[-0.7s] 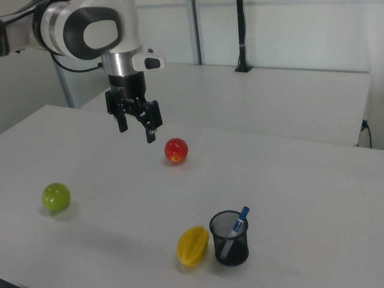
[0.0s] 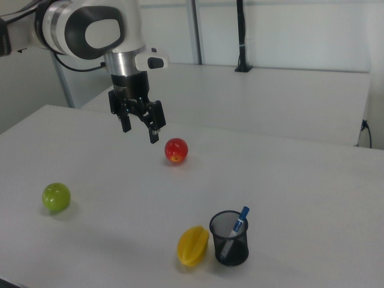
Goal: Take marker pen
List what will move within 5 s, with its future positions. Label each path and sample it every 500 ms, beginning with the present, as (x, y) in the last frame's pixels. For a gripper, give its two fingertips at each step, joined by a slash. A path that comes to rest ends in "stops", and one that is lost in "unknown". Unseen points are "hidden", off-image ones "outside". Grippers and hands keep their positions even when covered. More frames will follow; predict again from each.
blue and white marker pen: (235, 233) (235, 233) (235, 233) (235, 233) (235, 233) (235, 233) (235, 233) (234, 233) (230, 223) (223, 201) (216, 180)
gripper: (155, 141)/(129, 131) (165, 136)/(140, 126) (203, 146)/(178, 134) (228, 169)/(204, 155) (243, 187)/(220, 172) (255, 205)/(234, 191) (254, 209)/(241, 199) (252, 213)/(243, 206) (249, 212)/(245, 208) (253, 189)/(249, 186) (244, 154)/(240, 151)

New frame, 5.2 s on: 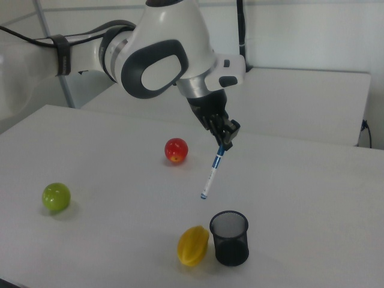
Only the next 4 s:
blue and white marker pen: (214, 171) (186, 176) (158, 182) (130, 188) (121, 206) (114, 219) (115, 221) (116, 223) (116, 224)
gripper: (229, 147)/(224, 144) (185, 146)/(181, 144) (160, 149)/(156, 147) (143, 169)/(139, 168) (131, 189)/(127, 188) (130, 200)/(124, 198) (133, 201)/(117, 196) (144, 175)/(122, 168) (154, 156)/(133, 147)

